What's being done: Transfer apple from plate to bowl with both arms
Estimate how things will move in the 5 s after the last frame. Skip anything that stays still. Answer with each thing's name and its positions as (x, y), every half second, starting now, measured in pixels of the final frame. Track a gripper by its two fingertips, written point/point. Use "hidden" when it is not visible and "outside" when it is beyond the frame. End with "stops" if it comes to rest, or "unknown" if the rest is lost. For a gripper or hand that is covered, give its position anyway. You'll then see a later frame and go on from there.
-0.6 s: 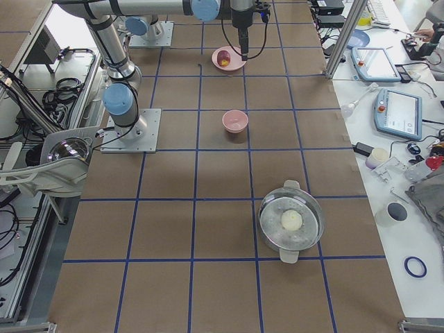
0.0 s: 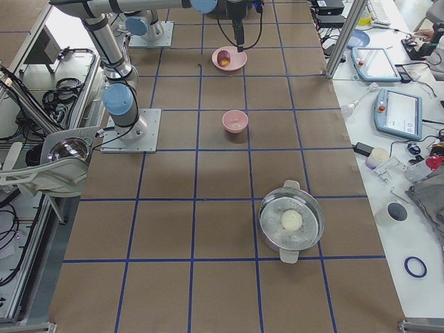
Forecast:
right gripper: (241, 52)/(240, 48) (238, 49)/(237, 45) (234, 46)/(234, 42) (233, 48)/(233, 43) (231, 49)/(231, 45) (231, 51)/(231, 47) (233, 55)/(233, 50) (236, 59)/(236, 55) (245, 99)/(245, 93) (249, 127)/(249, 121) (243, 137)/(243, 130)
left gripper: outside outside outside outside outside outside outside outside outside (226, 48)/(226, 43) (225, 59)/(225, 53)

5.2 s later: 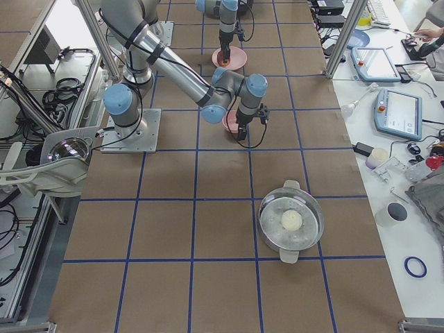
red-yellow apple: (223, 58) (229, 49) (236, 40) (239, 35) hidden hidden hidden hidden hidden (230, 86) (230, 86)
small pink bowl: (235, 121) (238, 114) (241, 108) (240, 102) (236, 96) (232, 90) (230, 87) stops
right gripper: (241, 139)/(241, 133) (242, 132)/(243, 127) (244, 125)/(244, 121) (242, 118)/(243, 114) (238, 110)/(239, 106) (234, 102)/(235, 99) (235, 101)/(236, 97) (244, 110)/(244, 104) (247, 103)/(247, 97) (250, 92)/(250, 86) (249, 76)/(249, 71)
left gripper: (225, 62)/(225, 56) (231, 53)/(231, 47) (238, 43)/(238, 38) (239, 41)/(239, 36) (235, 46)/(235, 40) (231, 50)/(231, 45) (230, 58)/(229, 53) (231, 71)/(230, 65) (231, 78)/(228, 71) (231, 83)/(224, 76) outside

